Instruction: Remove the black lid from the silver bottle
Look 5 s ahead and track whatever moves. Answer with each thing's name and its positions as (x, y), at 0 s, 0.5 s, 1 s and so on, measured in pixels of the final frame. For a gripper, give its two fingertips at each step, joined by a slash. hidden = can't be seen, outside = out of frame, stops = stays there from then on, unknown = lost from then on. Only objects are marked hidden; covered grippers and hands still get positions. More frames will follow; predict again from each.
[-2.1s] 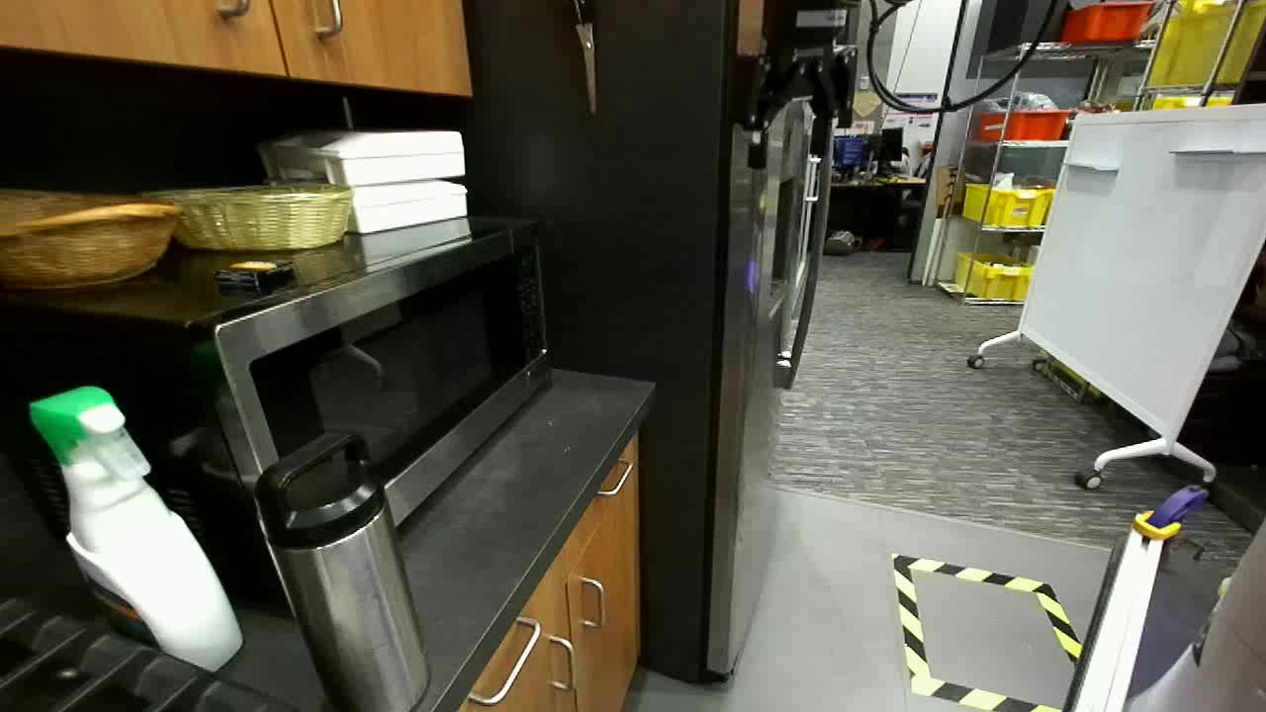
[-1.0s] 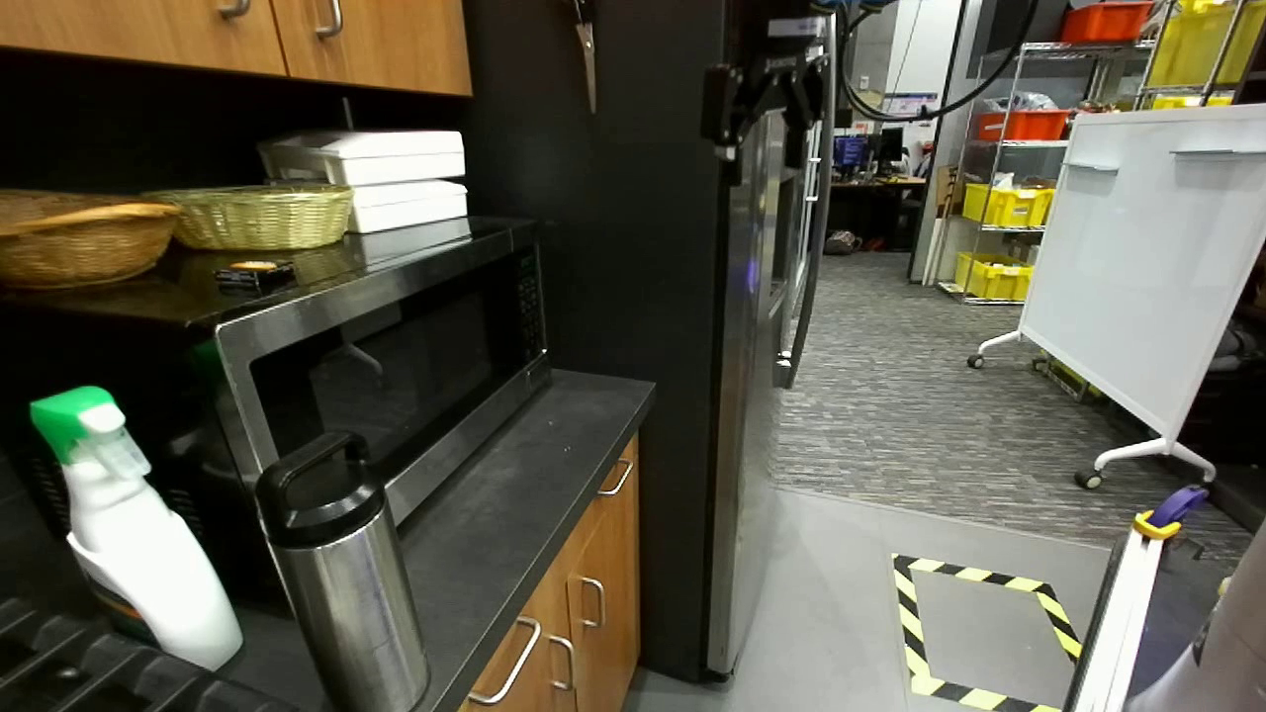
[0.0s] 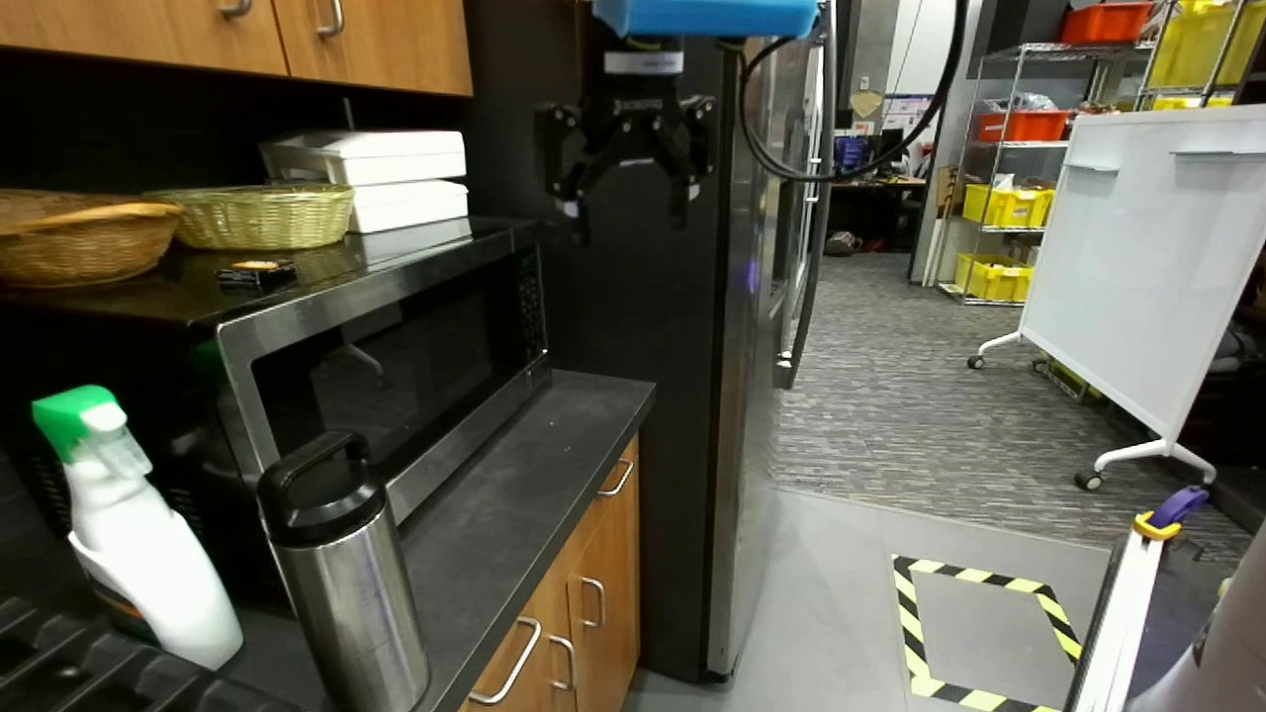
black robot gripper: (582, 243)/(678, 227) (493, 281)/(609, 267) (405, 319)/(539, 307) (305, 367)/(455, 351) (245, 376)/(400, 364) (245, 402)/(394, 395) (245, 441)/(388, 432) (247, 478)/(380, 467) (276, 475)/(348, 469) (301, 472)/(325, 470) (308, 473)/(337, 469)

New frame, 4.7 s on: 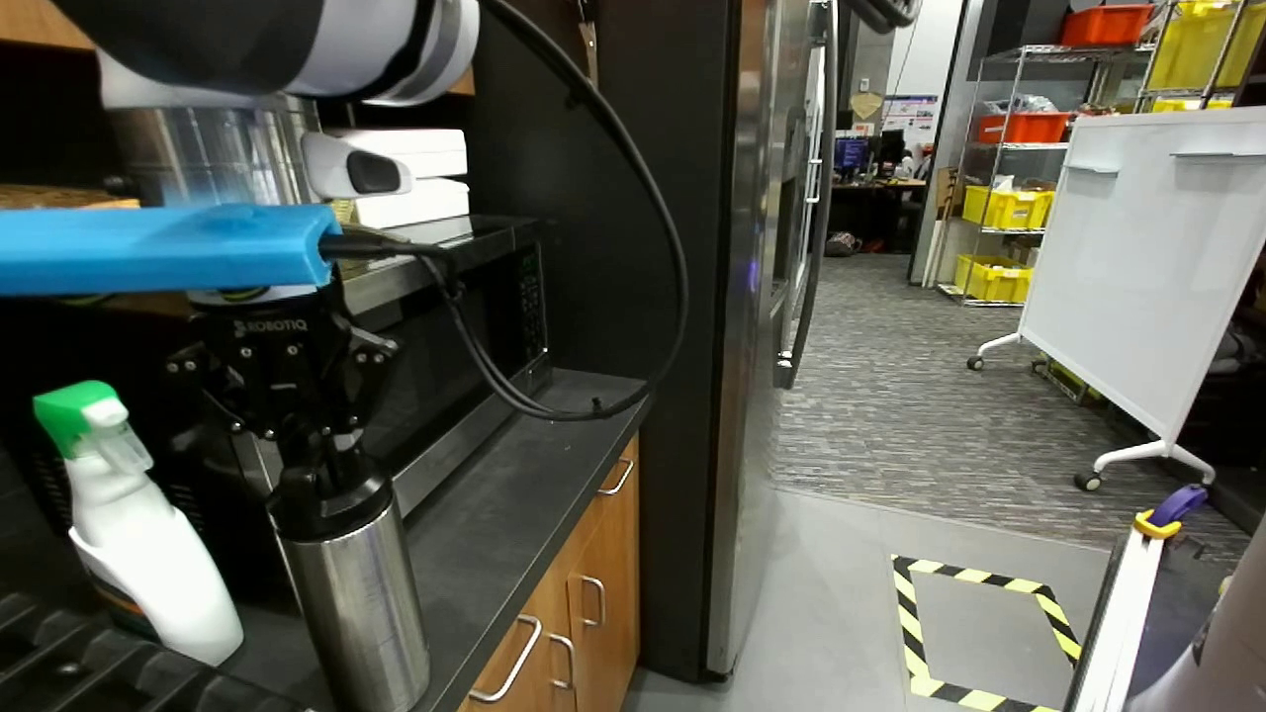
black lid: (326, 487) (333, 489) (315, 494) (279, 493) (287, 479) (297, 473) (304, 474) (303, 483) (303, 484) (300, 483) (290, 484)
silver bottle: (354, 595) (363, 599) (348, 601) (313, 597) (315, 587) (323, 584) (329, 585) (330, 592) stops
black robot gripper: (307, 469)/(330, 467) (309, 476)/(343, 470) (289, 487)/(332, 477) (254, 489)/(302, 478) (266, 473)/(311, 463) (279, 471)/(316, 456) (288, 472)/(322, 451) (287, 479)/(318, 454) (288, 480)/(315, 453) (286, 479)/(311, 451) (276, 478)/(299, 453)

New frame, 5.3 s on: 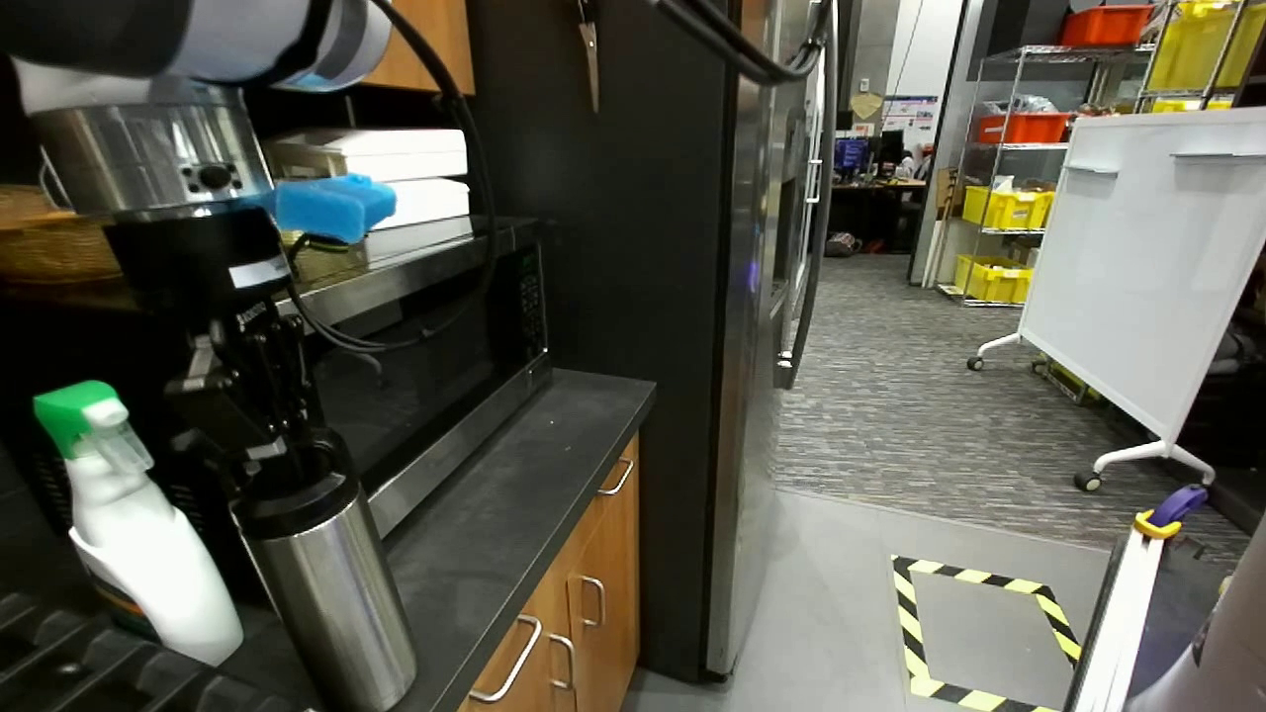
black lid: (293, 483) (316, 477) (314, 481) (311, 481) (309, 477) (309, 473) (297, 465) (255, 470) (204, 480) (168, 507) (160, 573)
black robot gripper: (281, 477)/(299, 451) (306, 469)/(316, 447) (305, 471)/(314, 449) (301, 469)/(311, 447) (299, 464)/(309, 442) (299, 456)/(309, 436) (287, 447)/(298, 428) (241, 454)/(261, 434) (184, 466)/(216, 447) (138, 497)/(184, 477) (118, 568)/(178, 546)

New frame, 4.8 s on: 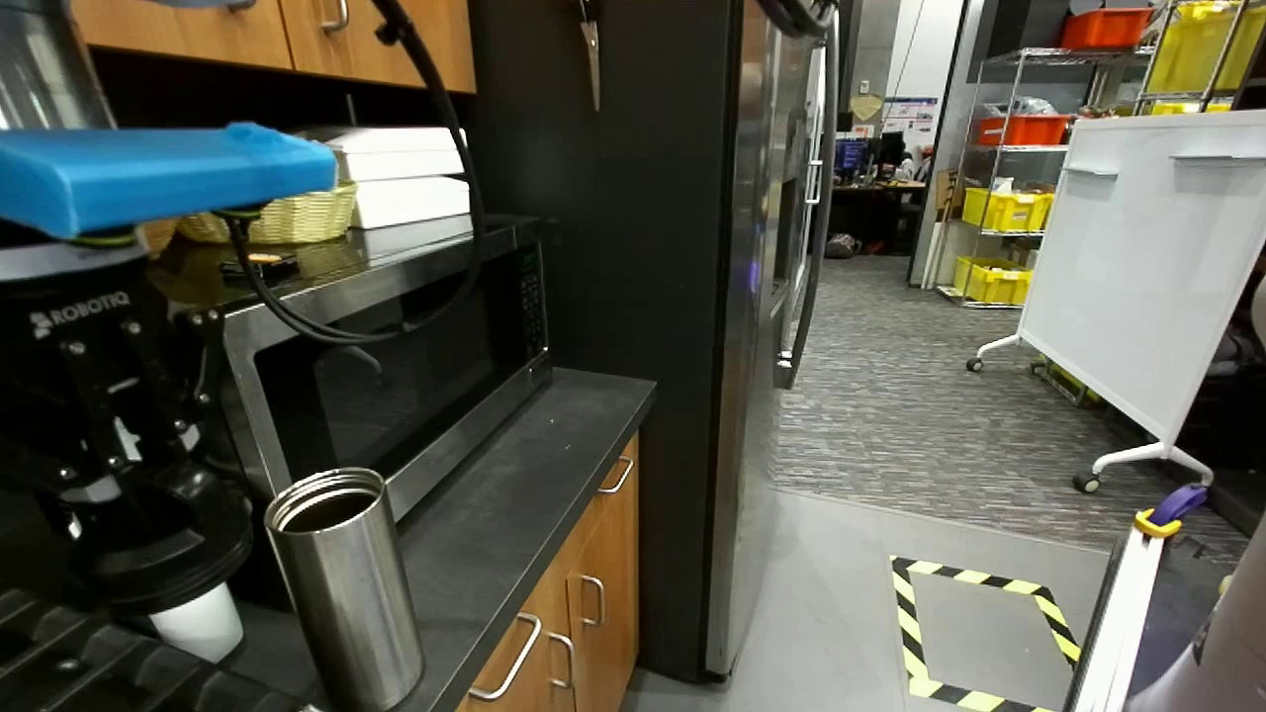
black lid: (164, 544) (155, 616) (134, 658) (118, 680) (109, 704) hidden hidden hidden hidden hidden hidden
black robot gripper: (123, 536)/(180, 516) (112, 616)/(174, 590) (74, 663)/(139, 634) (49, 686)/(116, 657) (44, 708)/(113, 688) (29, 709)/(94, 701) (16, 710)/(79, 706) (22, 710)/(94, 703) (17, 710)/(138, 675) (6, 683)/(146, 625) (1, 626)/(126, 571)

